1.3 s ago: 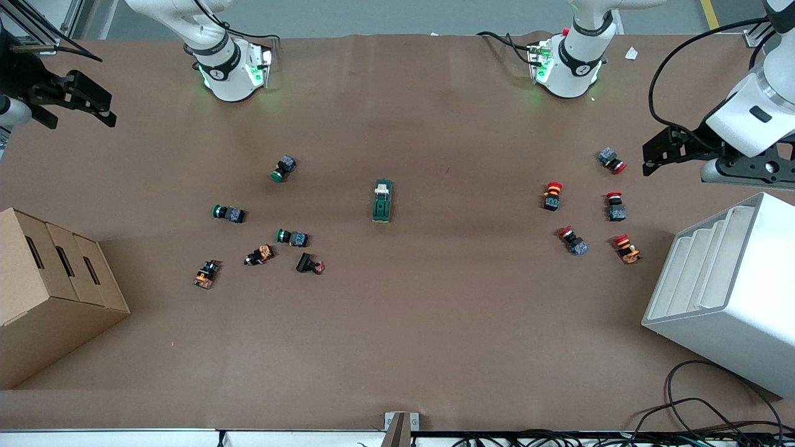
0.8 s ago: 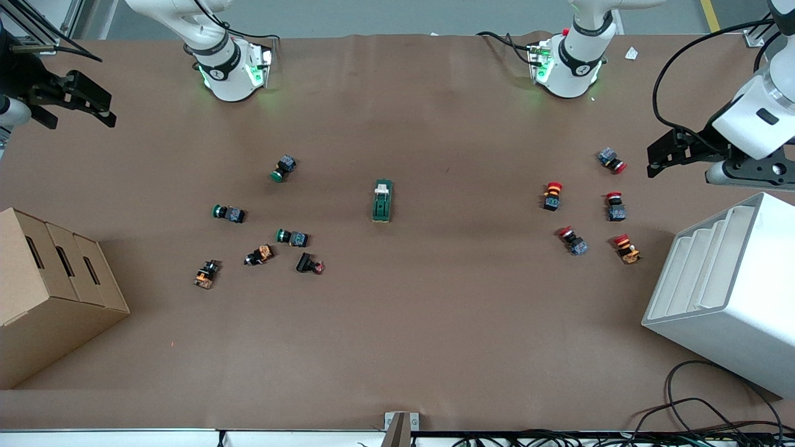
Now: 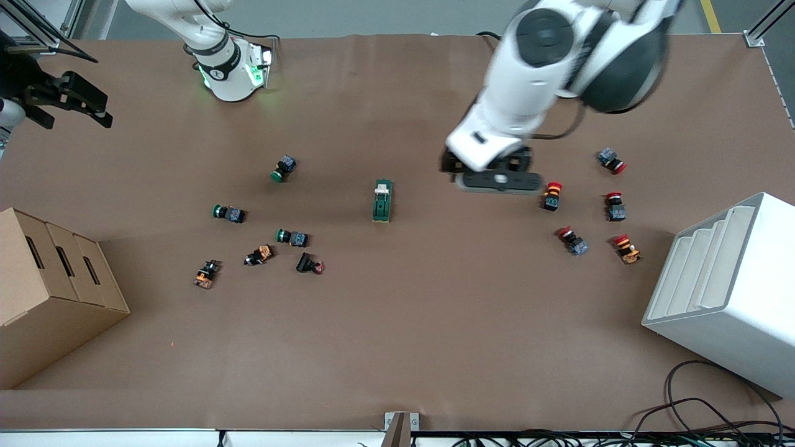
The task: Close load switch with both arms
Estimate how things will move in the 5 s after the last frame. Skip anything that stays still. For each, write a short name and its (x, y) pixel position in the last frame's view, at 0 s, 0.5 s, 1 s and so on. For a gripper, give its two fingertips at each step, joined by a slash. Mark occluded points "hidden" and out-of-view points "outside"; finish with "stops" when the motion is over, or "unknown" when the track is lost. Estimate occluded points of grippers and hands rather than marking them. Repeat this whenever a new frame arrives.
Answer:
robot's left gripper: (452, 178)/(497, 181) (371, 171)/(408, 165) (358, 173)/(390, 166) (362, 177)/(393, 174) (366, 178)/(396, 178) (370, 184)/(400, 185) (369, 189)/(399, 191) stops
robot's right gripper: (54, 124)/(108, 123) (54, 124)/(106, 124) (62, 122)/(114, 122) (45, 120)/(97, 122) (63, 141)/(112, 143) (99, 147)/(145, 157) (177, 163)/(213, 181) (275, 173)/(305, 193) (340, 185)/(366, 204) (355, 185)/(379, 201) (370, 182)/(391, 197)

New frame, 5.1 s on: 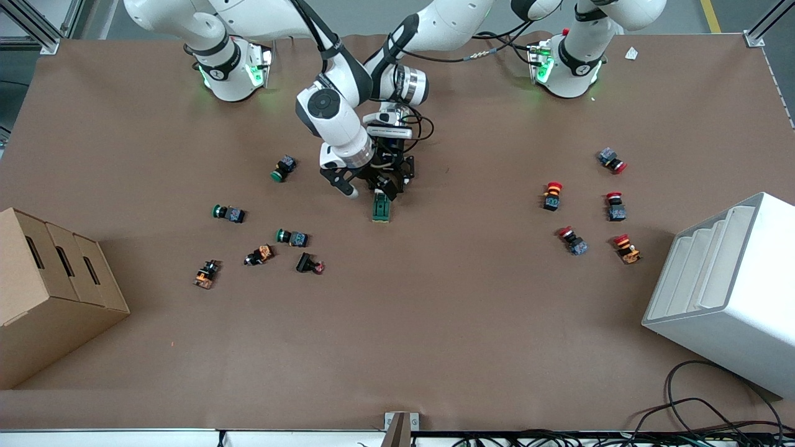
white load switch lever: (381, 190) (381, 190) (380, 191) (380, 192) (379, 203) (379, 207) (379, 210) (380, 213) stops
robot's right gripper: (372, 182)/(393, 198) (379, 184)/(399, 200) (380, 184)/(400, 201) (382, 185)/(401, 203) (380, 200)/(398, 220) (381, 206)/(398, 227) (380, 209)/(398, 230) (379, 219)/(397, 240) (375, 226)/(392, 247) (314, 242)/(337, 263) (193, 244)/(226, 253)

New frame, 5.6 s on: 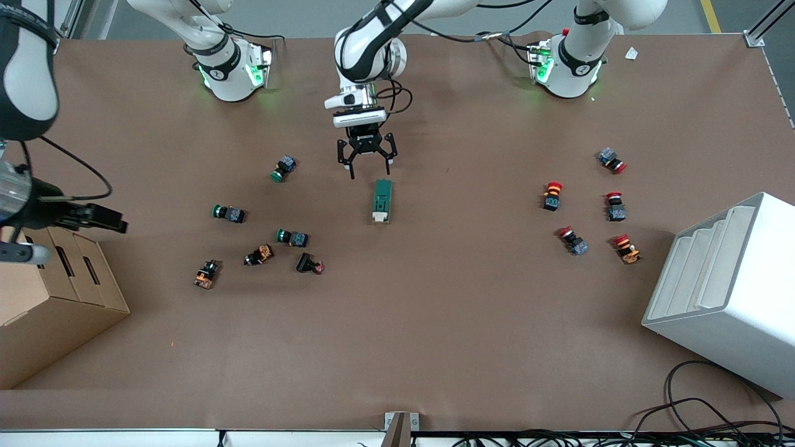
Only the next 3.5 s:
robot's left gripper: (355, 180)/(387, 176) (366, 186)/(402, 179) (412, 206)/(455, 199) (479, 228)/(526, 221) (540, 221)/(591, 217) (618, 170)/(671, 170) (645, 147)/(698, 148) (647, 135)/(700, 139)
robot's right gripper: (82, 226)/(126, 228) (48, 201)/(96, 204) (47, 178)/(95, 182) (31, 155)/(82, 160) (10, 128)/(63, 132) (6, 113)/(59, 118) outside/(54, 112) outside/(50, 117)

